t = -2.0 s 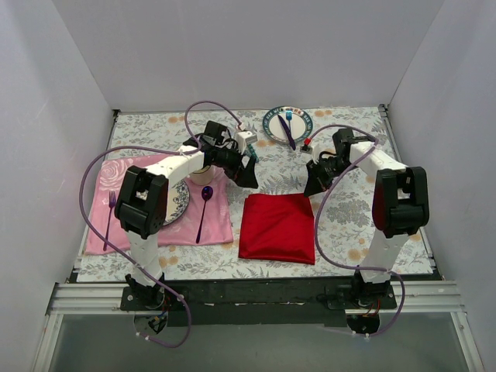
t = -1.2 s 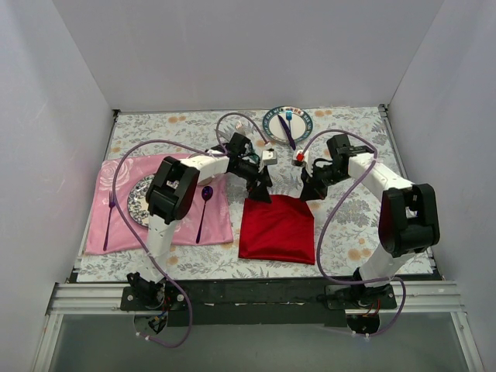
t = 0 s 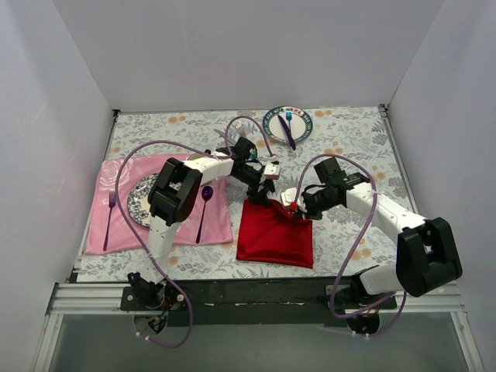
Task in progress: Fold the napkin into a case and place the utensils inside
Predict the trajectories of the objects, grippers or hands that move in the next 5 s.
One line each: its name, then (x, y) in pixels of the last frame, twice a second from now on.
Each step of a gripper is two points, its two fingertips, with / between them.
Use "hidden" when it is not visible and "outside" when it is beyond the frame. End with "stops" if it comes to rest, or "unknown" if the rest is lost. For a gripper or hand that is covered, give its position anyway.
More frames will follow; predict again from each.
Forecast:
robot's left gripper: (274, 193)/(271, 207) (269, 198)/(266, 209) (259, 200)/(257, 206) (252, 202)/(252, 203) (249, 197)/(249, 202) (246, 194)/(248, 205) (246, 196)/(247, 203) (243, 204)/(243, 205) (242, 184)/(242, 193) (254, 194)/(250, 205) (256, 203)/(246, 216)
robot's right gripper: (293, 218)/(293, 218) (294, 218)/(294, 218) (296, 220)/(296, 220) (296, 220)/(296, 220) (298, 220)/(298, 220) (301, 226)/(301, 226) (301, 230)/(301, 230) stops

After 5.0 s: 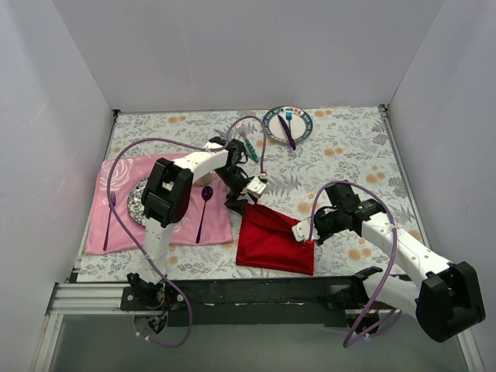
robot's left gripper: (256, 203)/(246, 217) (258, 200)/(242, 219) (259, 206)/(249, 218) (246, 209)/(240, 216) (248, 195)/(237, 212) (255, 199)/(250, 212) (260, 197)/(256, 209) (261, 212)/(258, 222) (261, 205)/(260, 210) (258, 204)/(257, 208) (258, 202)/(257, 208)

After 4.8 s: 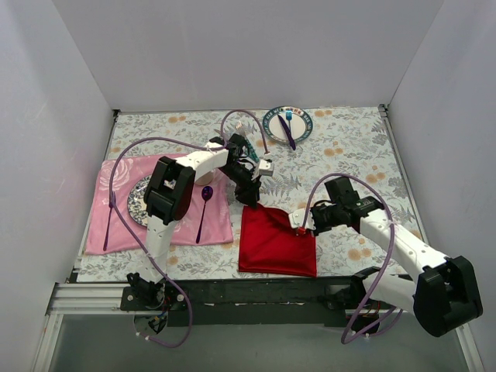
red cloth napkin: (277, 241) (277, 241) (276, 237) (275, 230) (275, 229) (275, 229) (275, 230) (275, 232) stops
robot's left gripper: (259, 201)/(257, 208) (256, 209)/(255, 214) (256, 206)/(256, 207) (250, 187)/(251, 197) (237, 195)/(239, 208) (241, 239)/(239, 253) (241, 248)/(238, 256) (242, 252)/(242, 254) (238, 262)/(234, 270) (239, 201)/(245, 221) (233, 206)/(245, 210)
robot's right gripper: (303, 224)/(303, 224) (303, 223)/(303, 223) (305, 220)/(305, 220) (307, 206)/(308, 193) (300, 206)/(302, 200) (299, 219)/(301, 214) (299, 220)/(301, 215) (299, 220)/(301, 215) (297, 223)/(298, 219) (307, 198)/(313, 194) (307, 203)/(311, 202)

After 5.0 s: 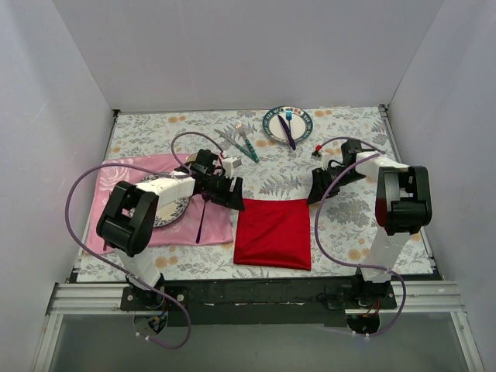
red cloth napkin: (273, 234) (273, 233) (275, 230) (275, 231) (274, 231) (277, 226) (277, 230) (274, 235) (275, 241) stops
robot's left gripper: (233, 206)/(245, 209) (243, 198)/(248, 199) (247, 195)/(249, 196) (241, 197)/(246, 198) (241, 201)/(243, 202) (242, 197)/(245, 198) (228, 186)/(243, 192) (218, 173)/(235, 183) (218, 182)/(232, 197) (246, 197)/(249, 207) (264, 200)/(264, 211)
robot's right gripper: (307, 203)/(311, 201) (304, 203)/(307, 202) (303, 197)/(307, 196) (303, 194)/(306, 193) (303, 195)/(303, 195) (303, 189)/(303, 189) (296, 204)/(296, 204) (292, 231)/(292, 231) (300, 246)/(300, 246) stops

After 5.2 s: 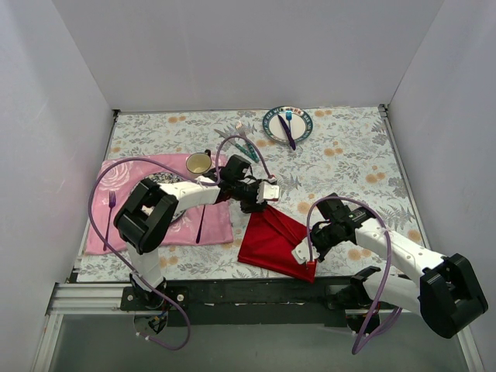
robot's left gripper: (266, 201)/(265, 211) (269, 203)/(268, 212) (272, 203)/(271, 209) (271, 208)/(271, 211) (271, 208)/(270, 210) (268, 216)/(268, 218) (265, 226)/(264, 228) (261, 236)/(261, 238) stops
robot's right gripper: (301, 249)/(301, 249) (301, 249)/(301, 249) (301, 249)/(301, 249) (301, 249)/(301, 249) (301, 247)/(301, 247) (305, 250)/(298, 235) (302, 240)/(300, 235) (305, 237)/(305, 234) (302, 236)/(303, 229) (302, 242)/(300, 233) (305, 247)/(303, 242)

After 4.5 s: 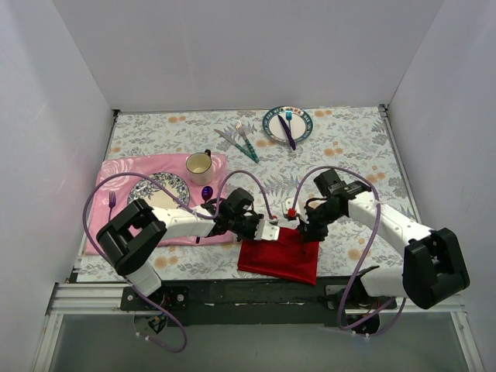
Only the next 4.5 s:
red cloth napkin: (279, 253) (278, 247) (276, 240) (276, 220) (277, 220) (277, 221) (277, 221) (276, 223) (278, 228) (279, 230)
robot's left gripper: (263, 236)/(262, 238) (263, 236)/(262, 238) (261, 222)/(261, 224) (258, 206)/(258, 208) (259, 208)/(259, 210) (259, 210)/(259, 212) (259, 210)/(259, 212) (257, 212)/(257, 214) (258, 221)/(258, 223) (259, 225)/(258, 227)
robot's right gripper: (302, 242)/(300, 234) (305, 248)/(304, 243) (301, 243)/(300, 240) (306, 208)/(306, 204) (303, 211)/(307, 208) (303, 212)/(308, 211) (301, 208)/(303, 208) (306, 211)/(306, 211) (308, 215)/(308, 215) (306, 206)/(310, 205)

